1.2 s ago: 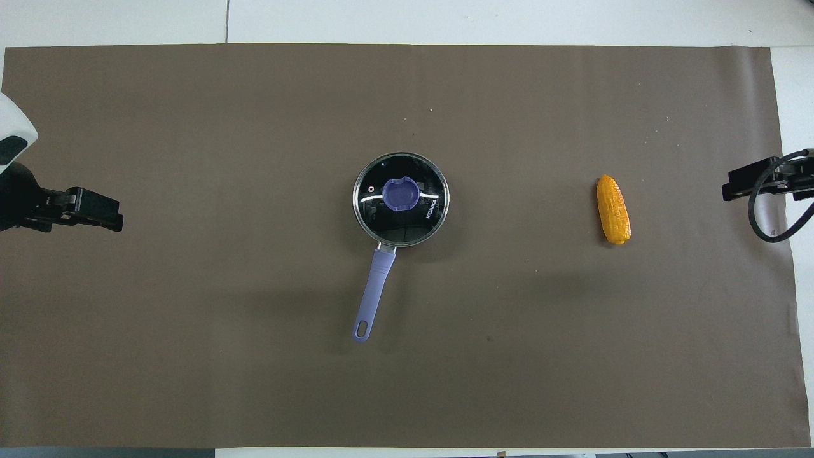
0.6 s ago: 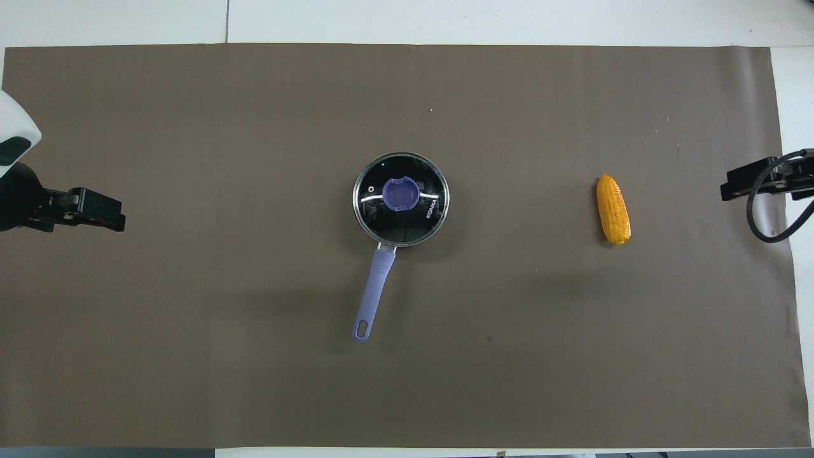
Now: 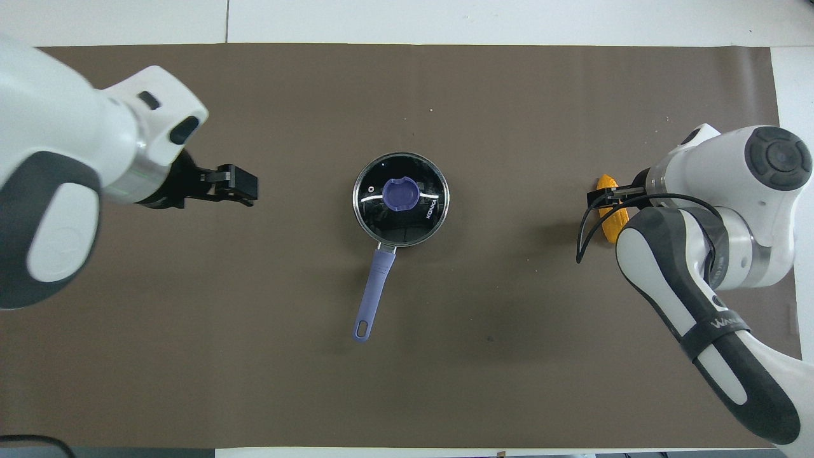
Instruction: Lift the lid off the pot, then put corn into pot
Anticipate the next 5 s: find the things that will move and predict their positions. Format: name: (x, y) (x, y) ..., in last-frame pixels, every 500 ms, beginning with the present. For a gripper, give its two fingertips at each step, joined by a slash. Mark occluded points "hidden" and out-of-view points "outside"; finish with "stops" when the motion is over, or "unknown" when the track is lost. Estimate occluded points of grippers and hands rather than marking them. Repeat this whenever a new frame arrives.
glass lid with purple knob: (401, 198) (401, 198) (401, 198) (401, 198) (401, 198) (401, 198) (400, 198) (388, 193) (216, 181) (126, 196) (141, 218)
yellow corn cob: (613, 210) (613, 210) (613, 210) (613, 208) (603, 183) (562, 178) (561, 178) (555, 175) hidden hidden hidden
robot's left gripper: (241, 196)/(178, 199) (414, 184)/(361, 186) (421, 186)/(369, 186) (428, 189)/(378, 188) (425, 190)/(378, 189) (417, 192)/(382, 191) (416, 192)/(382, 191) (382, 174)/(343, 176) (173, 151)/(133, 153) (124, 197)/(90, 197) (146, 212)/(114, 212)
robot's right gripper: (641, 199)/(593, 202) (639, 212)/(594, 214) (628, 218)/(597, 219) (621, 214)/(601, 215) (594, 184)/(572, 186) (575, 189)/(553, 191) (571, 186)/(549, 188) (563, 184)/(541, 185) (454, 181)/(432, 179) (415, 191)/(395, 190) (410, 208)/(390, 208)

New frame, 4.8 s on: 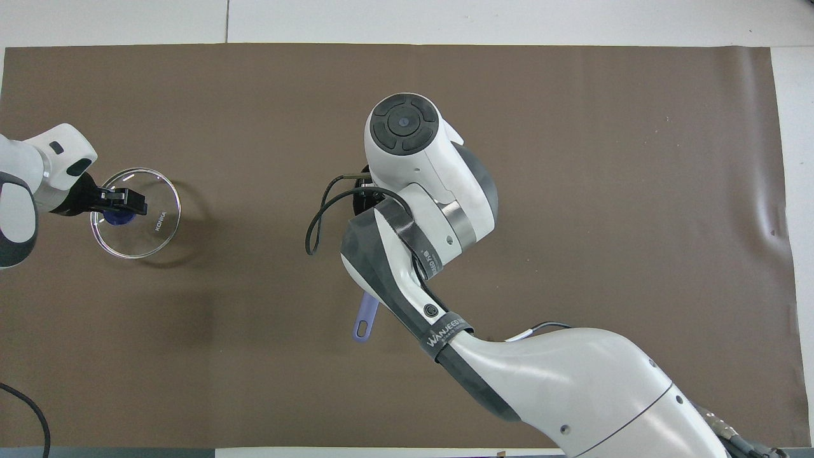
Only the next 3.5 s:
glass lid with purple knob: (135, 214) (145, 222) stops
robot's left gripper: (138, 207)/(106, 207) (149, 217)/(118, 217) (150, 219)/(119, 218) (142, 192)/(94, 189) (105, 186)/(44, 186) (108, 230)/(43, 230) (100, 220)/(32, 220) (100, 221)/(32, 221)
robot's right gripper: (412, 200)/(392, 200) (414, 209)/(392, 209) (469, 180)/(417, 176) (724, 161)/(654, 157) (777, 191)/(708, 191) (788, 205)/(719, 203) stops

